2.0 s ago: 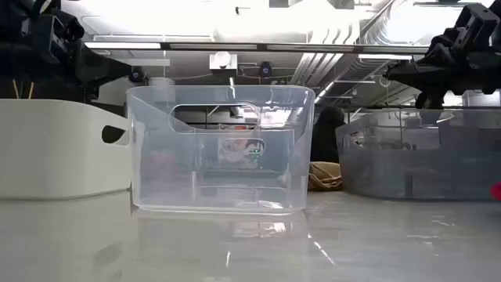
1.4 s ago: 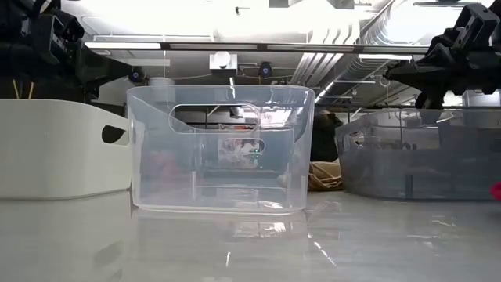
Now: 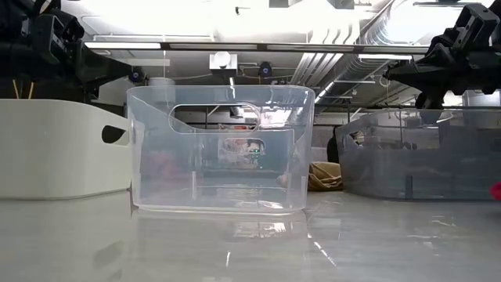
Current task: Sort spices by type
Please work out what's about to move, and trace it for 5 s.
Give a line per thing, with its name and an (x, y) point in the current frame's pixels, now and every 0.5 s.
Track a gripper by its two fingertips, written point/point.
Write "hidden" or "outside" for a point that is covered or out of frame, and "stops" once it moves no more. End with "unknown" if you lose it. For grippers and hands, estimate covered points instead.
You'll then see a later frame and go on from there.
green spice jar: (184, 162) (184, 162) (184, 162) (184, 162) (184, 162) (184, 162) (184, 162) (184, 162) (184, 162) (184, 162) (131, 135)
robot's left gripper: (131, 71)/(131, 71) (131, 71)/(131, 71) (131, 71)/(131, 71) (132, 68)/(132, 68) (123, 15)/(123, 14) (176, 57)/(185, 45) (186, 120)/(198, 115) (186, 137)/(196, 138) (191, 150)/(201, 151) (191, 152)/(197, 152) (201, 67)/(204, 61)

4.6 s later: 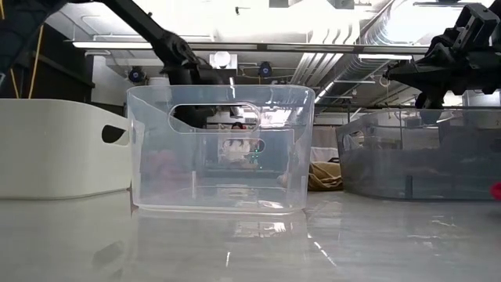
green spice jar: (184, 162) (118, 128) (52, 94) (4, 118) (2, 133) (1, 139) stops
robot's left gripper: (192, 145)/(197, 145) (194, 43)/(195, 33) (46, 42)/(21, 26) outside (14, 124)/outside (101, 35)/(74, 13) outside outside outside outside outside
robot's right gripper: (389, 77)/(389, 77) (389, 77)/(389, 77) (389, 77)/(389, 77) (389, 77)/(389, 77) (389, 77)/(389, 77) (389, 77)/(389, 77) (384, 51)/(384, 52) outside (426, 11)/(426, 11) outside outside

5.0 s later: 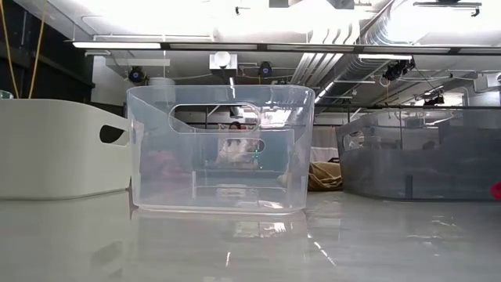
green spice jar: hidden hidden hidden hidden hidden hidden (352, 16) (133, 63) (126, 76) (120, 90) (115, 105)
robot's left gripper: outside outside outside outside outside outside (117, 10)/outside (110, 9)/outside (99, 49)/(82, 17) (92, 87)/(89, 84) (83, 109)/(83, 109)
robot's right gripper: outside outside outside outside outside outside outside/(329, 20) (136, 50)/(152, 71) (101, 81)/(119, 98) (112, 91)/(128, 105) (117, 96)/(133, 110)

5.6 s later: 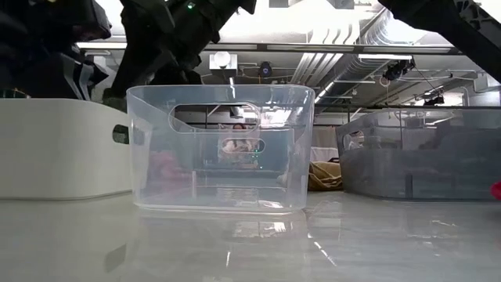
green spice jar: (117, 135) (115, 136) (115, 136) (115, 136) (110, 137) (105, 137) (100, 137) (89, 138) (83, 139) (81, 139) (78, 139)
robot's left gripper: (92, 129)/(92, 129) (77, 109)/(77, 109) (15, 64)/(15, 64) outside outside outside outside outside outside outside outside
robot's right gripper: (115, 94)/(136, 110) (127, 83)/(145, 99) (151, 90)/(155, 93) (155, 104)/(155, 104) (145, 109)/(145, 109) (130, 106)/(130, 106) (121, 126)/(121, 126) (101, 130)/(101, 130) (96, 122)/(96, 122) (100, 124)/(100, 124) (95, 122)/(95, 122)

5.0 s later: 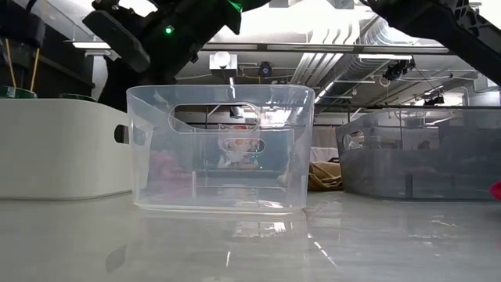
green spice jar: (11, 137) (10, 137) (9, 137) (9, 137) (10, 137) (15, 139) (20, 142) stops
green spice jar: (78, 139) (72, 140) (67, 140) (67, 140) (67, 140) (67, 140) (67, 140) (67, 140) (66, 140) (64, 140) (60, 141)
robot's left gripper: outside outside outside outside outside outside (9, 129)/(9, 129) outside (18, 59)/(18, 59) stops
robot's right gripper: (95, 122)/(95, 122) (77, 130)/(77, 130) (125, 124)/(125, 124) (174, 83)/(174, 83) (183, 73)/(183, 73) (185, 74)/(185, 74) (163, 51)/(163, 51) (117, 59)/(117, 59) (81, 93)/(81, 93) (69, 119)/(69, 119) (82, 135)/(82, 135)

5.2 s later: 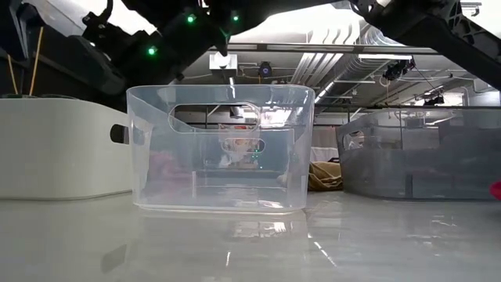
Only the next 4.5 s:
robot's left gripper: (19, 60)/(19, 60) (23, 57)/(23, 57) (89, 25)/(89, 25) outside (161, 25)/(161, 24) (151, 49)/(151, 49) (161, 31)/(161, 31) (161, 30)/(161, 30) (163, 32)/(163, 32) (172, 8)/(172, 8)
robot's right gripper: (76, 128)/(76, 128) (102, 117)/(102, 117) (176, 82)/(176, 82) (287, 54)/(287, 54) outside outside outside outside outside outside

